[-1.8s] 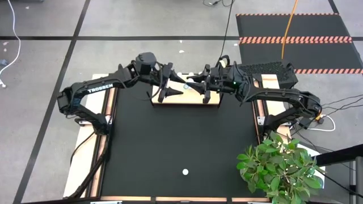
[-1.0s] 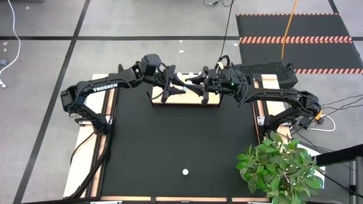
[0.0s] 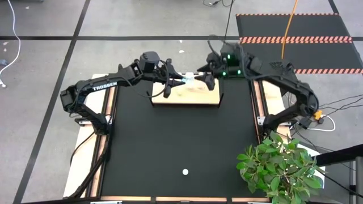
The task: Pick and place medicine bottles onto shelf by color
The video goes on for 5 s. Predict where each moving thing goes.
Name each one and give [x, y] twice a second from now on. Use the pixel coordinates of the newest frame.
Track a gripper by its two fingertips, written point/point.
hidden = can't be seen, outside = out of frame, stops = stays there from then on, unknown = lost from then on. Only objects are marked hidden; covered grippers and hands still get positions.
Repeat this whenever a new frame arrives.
blue medicine bottle with white cap: [187, 78] [189, 83] [190, 87] [190, 87] [190, 89] [190, 89] [188, 87] [180, 117] stops
robot's left gripper: [185, 80]/[185, 84] [187, 85]/[187, 89] [189, 89]/[188, 93] [189, 90]/[188, 93] [188, 91]/[187, 95] [188, 91]/[187, 95] [179, 78]/[181, 86] [169, 66]/[173, 79] [152, 71]/[160, 78] [151, 97]/[159, 101] [167, 111]/[176, 115]
robot's right gripper: [194, 79]/[197, 72] [192, 84]/[193, 76] [191, 90]/[191, 81] [191, 91]/[191, 85] [190, 92]/[190, 85] [190, 91]/[190, 86] [192, 93]/[192, 89] [193, 94]/[193, 90] [179, 106]/[181, 102] [185, 113]/[186, 110] [199, 116]/[201, 113]

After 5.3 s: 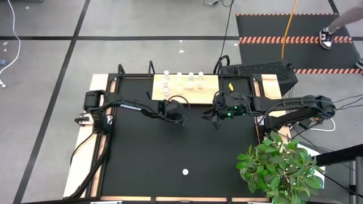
blue medicine bottle with white cap: hidden hidden hidden [184, 108] [188, 105] [190, 101] [190, 100] [188, 100] [187, 99] [190, 92] [191, 91]
robot's left gripper: [174, 116]/[183, 120] [175, 118]/[180, 122] [176, 118]/[179, 120] [180, 113]/[182, 115] [190, 103]/[191, 107] [191, 102]/[191, 106] [191, 101]/[191, 106] [189, 101]/[190, 107] [167, 86]/[170, 94] [151, 78]/[157, 85] [152, 77]/[157, 84]
robot's right gripper: [202, 117]/[203, 114] [202, 117]/[203, 114] [201, 116]/[202, 113] [200, 107]/[199, 104] [199, 97]/[198, 87] [192, 104]/[191, 94] [191, 101]/[190, 95] [191, 100]/[191, 96] [184, 100]/[185, 96] [187, 92]/[188, 88] [188, 91]/[189, 87]

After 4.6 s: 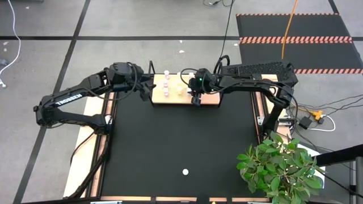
robot's left gripper: [151, 79]/[157, 86] [153, 76]/[158, 83] [154, 73]/[160, 80] [155, 74]/[160, 81] [155, 74]/[160, 81] [155, 75]/[160, 82] [156, 75]/[161, 82] [156, 76]/[161, 82] [165, 95]/[168, 103] [176, 142]/[176, 152] [176, 162]/[175, 173]
robot's right gripper: [187, 92]/[188, 88] [188, 92]/[189, 88] [189, 92]/[190, 88] [190, 92]/[190, 89] [190, 92]/[190, 89] [189, 93]/[190, 89] [189, 94]/[190, 89] [190, 91]/[191, 84] [193, 94]/[194, 86] [194, 120]/[194, 112] [191, 140]/[190, 131]

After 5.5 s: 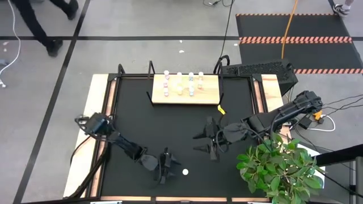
red medicine bottle with white cap: [185, 172] [185, 172] [186, 170] [186, 170] [186, 169] [187, 164] [188, 156] [188, 155] [186, 152] [182, 150] [181, 149]
robot's left gripper: [181, 165]/[179, 175] [189, 171]/[187, 180] [189, 172]/[188, 175] [189, 171]/[189, 175] [189, 172]/[189, 175] [191, 167]/[190, 171] [193, 158]/[193, 162] [194, 155]/[193, 159] [194, 155]/[193, 160] [191, 151]/[191, 156] [183, 145]/[183, 150]
robot's right gripper: [194, 148]/[194, 139] [194, 148]/[194, 139] [194, 148]/[194, 139] [195, 148]/[195, 139] [195, 148]/[195, 139] [199, 147]/[199, 138] [191, 161]/[189, 152] [188, 160]/[186, 152] [188, 157]/[186, 151] [188, 155]/[187, 151] [187, 154]/[186, 149]

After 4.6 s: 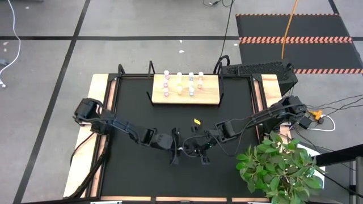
red medicine bottle with white cap: [181, 149] [181, 148] [180, 148] [181, 146] [185, 146] [196, 131] [196, 127] [196, 126] [196, 126] [197, 121] [198, 110]
robot's left gripper: [191, 148]/[190, 153] [179, 143]/[179, 148] [178, 143]/[179, 154] [179, 146]/[179, 149] [184, 146]/[184, 149] [197, 132]/[197, 136] [198, 128]/[198, 132] [198, 127]/[198, 132] [198, 128]/[198, 132] [198, 127]/[198, 132] [196, 115]/[198, 128]
robot's right gripper: [188, 155]/[187, 150] [187, 154]/[186, 149] [188, 154]/[187, 149] [188, 152]/[187, 147] [197, 132]/[196, 127] [199, 125]/[199, 117] [200, 131]/[198, 120] [198, 131]/[196, 123] [197, 132]/[195, 125] [196, 129]/[195, 125] [197, 118]/[197, 114]

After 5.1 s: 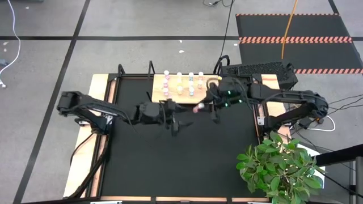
red medicine bottle with white cap: [199, 108] [198, 88] [200, 91] stops
robot's left gripper: [192, 111]/[195, 124] [164, 89]/[170, 100] [157, 76]/[166, 86] [155, 73]/[164, 83] [155, 73]/[164, 83] [154, 71]/[163, 81] [150, 75]/[157, 81] [146, 98]/[146, 99] [144, 112]/[144, 112] [145, 117]/[145, 117] [144, 125]/[144, 126]
robot's right gripper: [197, 111]/[197, 107] [195, 89]/[196, 85] [197, 92]/[198, 88] [197, 94]/[198, 90] [197, 95]/[198, 90] [198, 85]/[201, 77] [213, 83]/[213, 83] [221, 105]/[221, 105] [227, 112]/[227, 112] [228, 117]/[228, 117] [226, 120]/[226, 120]

